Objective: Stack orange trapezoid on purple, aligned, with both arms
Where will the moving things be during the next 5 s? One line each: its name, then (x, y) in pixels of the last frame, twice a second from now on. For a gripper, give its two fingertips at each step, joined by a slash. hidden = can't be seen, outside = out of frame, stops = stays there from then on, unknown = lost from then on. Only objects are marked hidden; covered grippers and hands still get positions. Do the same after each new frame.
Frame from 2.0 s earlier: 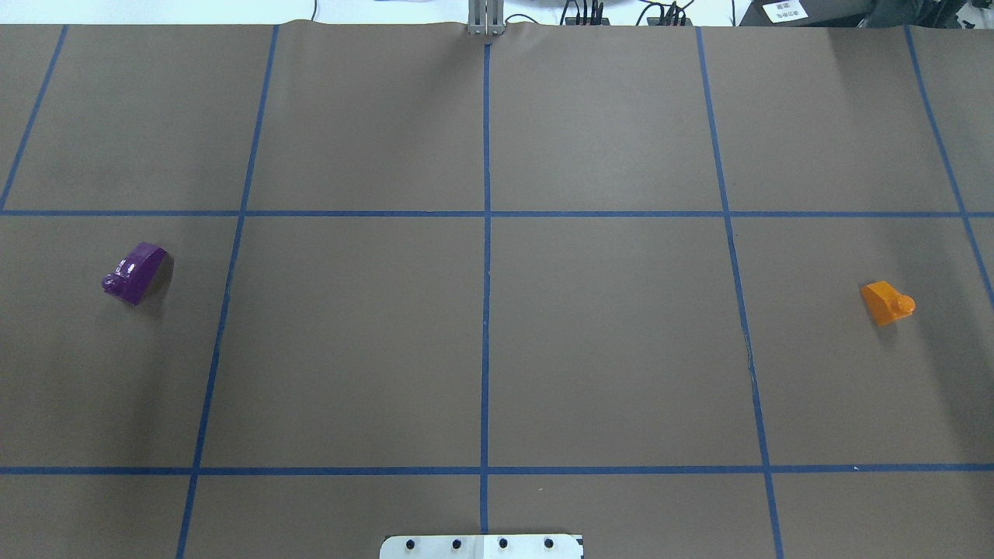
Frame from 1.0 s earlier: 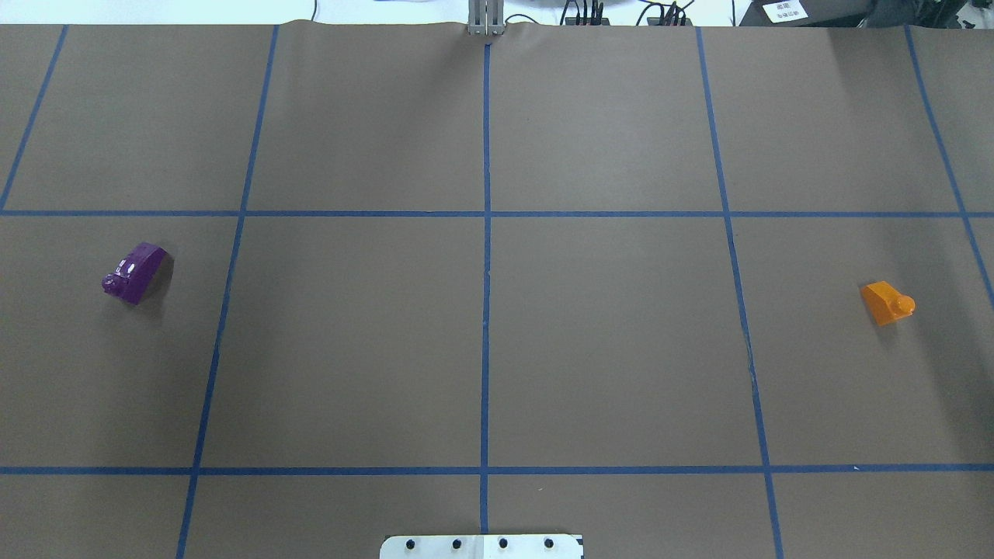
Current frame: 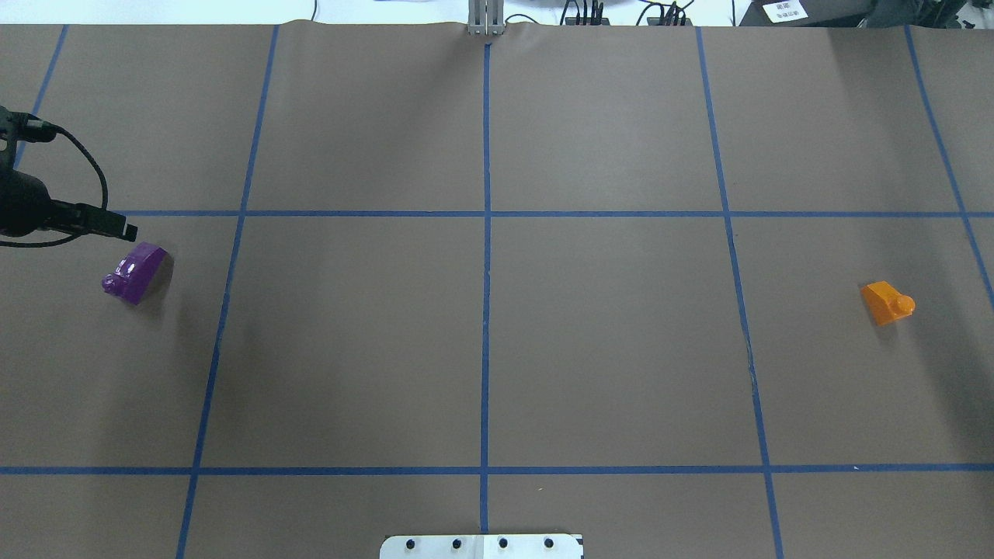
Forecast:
purple trapezoid block: (135, 273) (135, 273) (135, 273) (135, 273) (136, 273) (140, 267) (162, 250) (348, 214) (451, 231) (466, 252) (472, 257)
robot's left gripper: (84, 238)/(136, 244) (93, 261)/(145, 269) (100, 275)/(152, 283) (98, 278)/(149, 286) (101, 279)/(146, 286) (123, 279)/(142, 282) (172, 243)/(193, 246) (330, 220)/(353, 220) (437, 242)/(460, 242) (454, 265)/(476, 266) (462, 270)/(483, 271)

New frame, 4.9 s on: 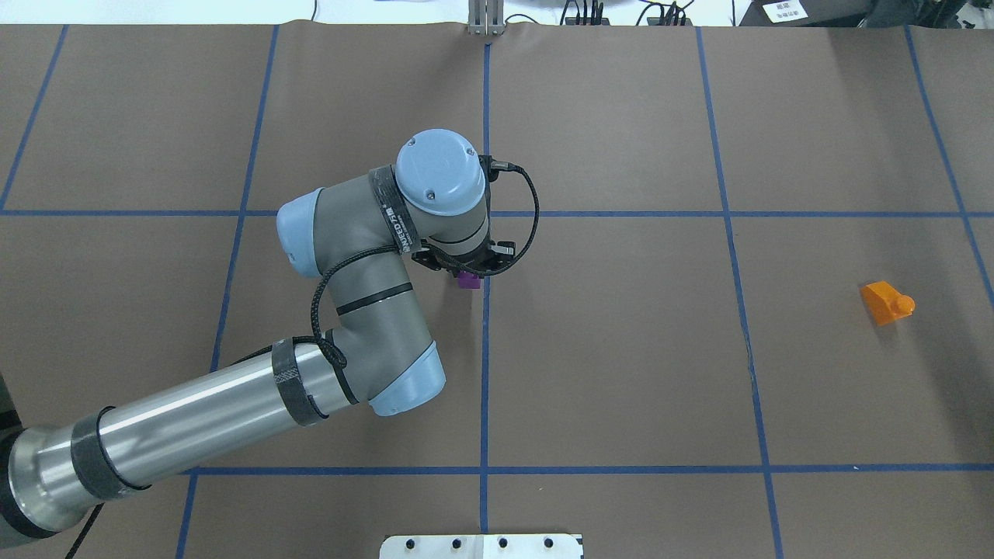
orange trapezoid block: (887, 303) (887, 303) (887, 303) (887, 303) (887, 303) (887, 303) (887, 303) (887, 303) (887, 303) (887, 302) (863, 277)
robot's left gripper: (461, 271)/(481, 272) (471, 259)/(492, 261) (468, 250)/(488, 254) (457, 247)/(498, 257) (433, 201)/(492, 210) (376, 180)/(440, 186) (365, 181)/(429, 187) (358, 188)/(421, 194) stops
robot's right gripper: outside outside outside outside outside (935, 241)/outside (887, 294)/(940, 282) (872, 307)/(922, 294) (864, 311)/(910, 298) (869, 314)/(904, 305) (863, 305)/(881, 300)

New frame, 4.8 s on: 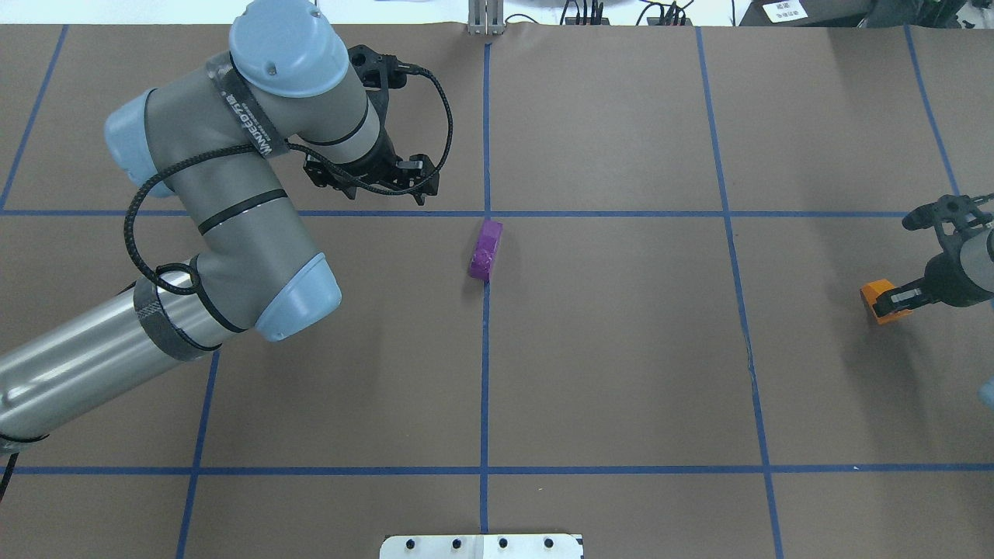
orange trapezoid block: (887, 301) (834, 247) (710, 218) (579, 190) (500, 188) (483, 216) (480, 231) (480, 237) stops
robot's left gripper: (356, 192)/(419, 198) (348, 192)/(411, 198) (296, 184)/(358, 193) (241, 173)/(303, 185) (224, 173)/(285, 186) stops
robot's right gripper: (873, 312)/(892, 307) (825, 266)/(843, 262) (680, 172)/(703, 172) (530, 164)/(554, 168) (476, 193)/(497, 201) (473, 219)/(493, 228) (471, 236)/(490, 246) stops

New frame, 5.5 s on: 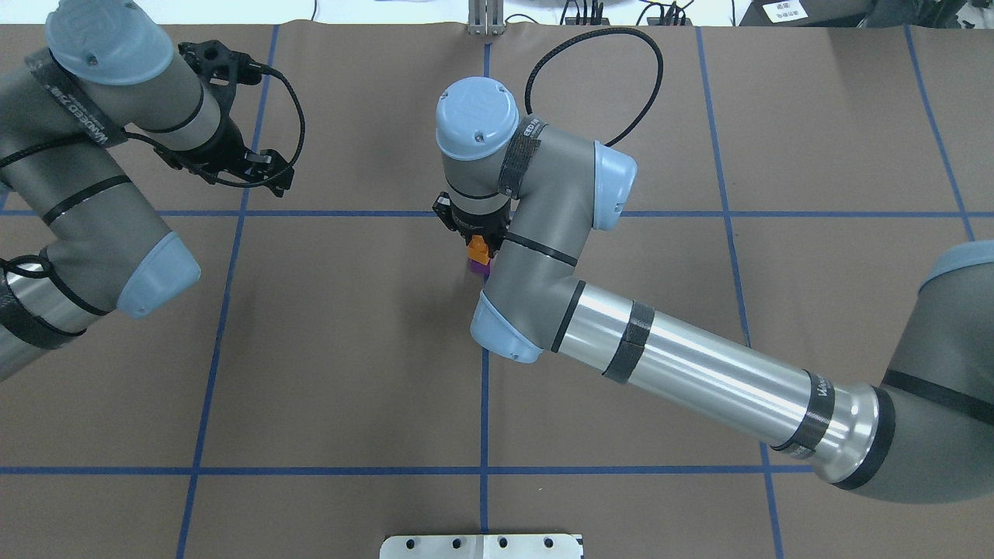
robot's left gripper: (217, 177)/(278, 190) (217, 177)/(279, 190) (216, 177)/(278, 189) (216, 177)/(278, 190) (216, 177)/(278, 190) (216, 177)/(277, 190) (215, 177)/(277, 190) (216, 177)/(277, 190) (207, 174)/(268, 186) (73, 150)/(133, 170) outside
robot's right gripper: (472, 245)/(490, 254) (471, 245)/(490, 253) (468, 244)/(487, 252) (469, 243)/(488, 251) (468, 244)/(488, 251) (468, 245)/(487, 252) (465, 246)/(484, 253) (458, 240)/(491, 251) (446, 212)/(501, 232) (581, 182)/(641, 194) (834, 160)/(892, 158)

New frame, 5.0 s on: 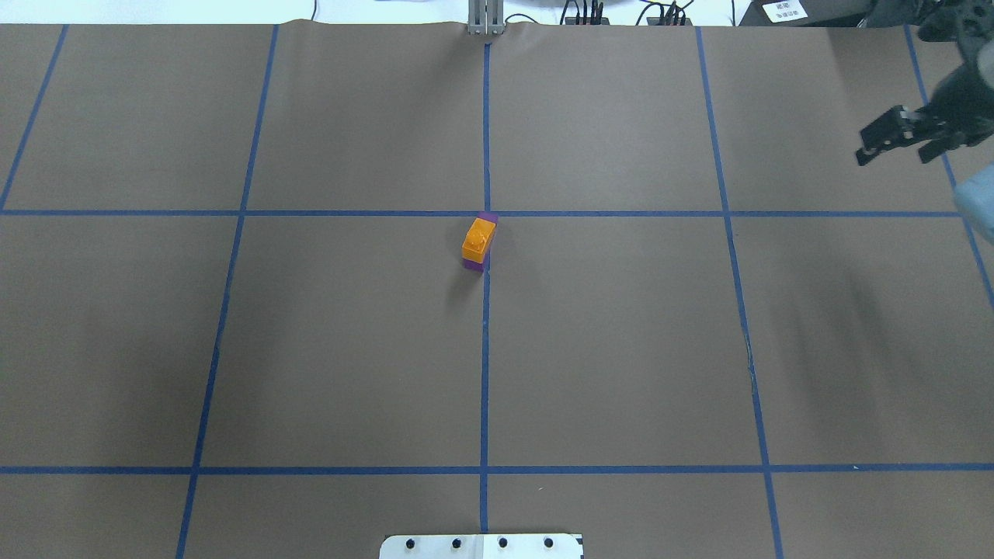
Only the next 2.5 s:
robot's right gripper: (854, 163)/(912, 161) (979, 200)/outside outside outside outside outside

